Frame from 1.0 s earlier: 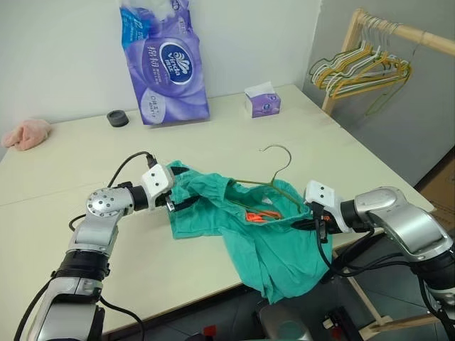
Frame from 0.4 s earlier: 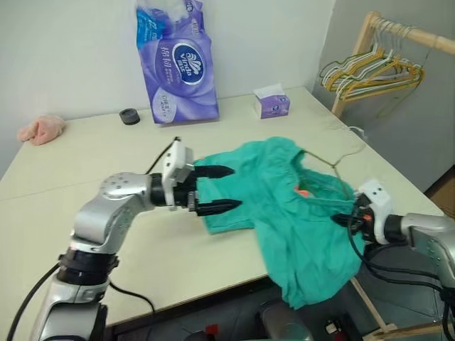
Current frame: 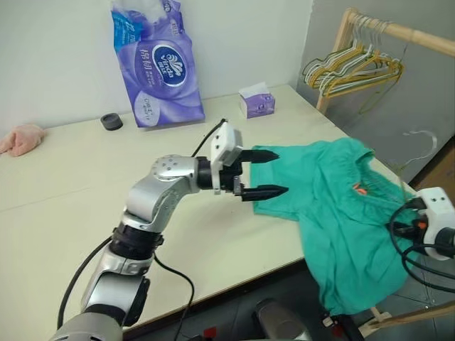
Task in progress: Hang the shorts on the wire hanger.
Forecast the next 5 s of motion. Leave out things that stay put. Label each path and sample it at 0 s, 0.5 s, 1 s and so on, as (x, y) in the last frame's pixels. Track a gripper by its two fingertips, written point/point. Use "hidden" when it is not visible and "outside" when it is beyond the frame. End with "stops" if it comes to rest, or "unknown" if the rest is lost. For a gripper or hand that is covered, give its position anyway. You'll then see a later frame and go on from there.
green shorts: (340, 215) (407, 202) (424, 161) (435, 170) (436, 170) (429, 169) (435, 169) (436, 160) (430, 175) (432, 164) (424, 167)
olive wire hanger: (395, 180) (449, 179) hidden hidden hidden hidden hidden hidden hidden hidden hidden
left gripper: (279, 156)/(289, 189) (318, 141)/(331, 175) (338, 120)/(355, 157) (346, 117)/(365, 154) (363, 126)/(379, 165) (365, 135)/(375, 178) (363, 138)/(370, 180) (336, 137)/(344, 175) (327, 139)/(337, 176) (330, 140)/(338, 177) (331, 141)/(341, 179)

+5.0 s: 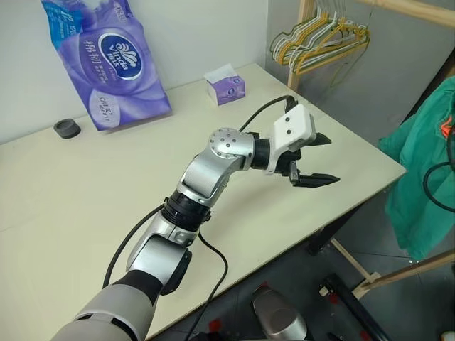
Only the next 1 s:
green shorts: (424, 167) (425, 176) (417, 169)

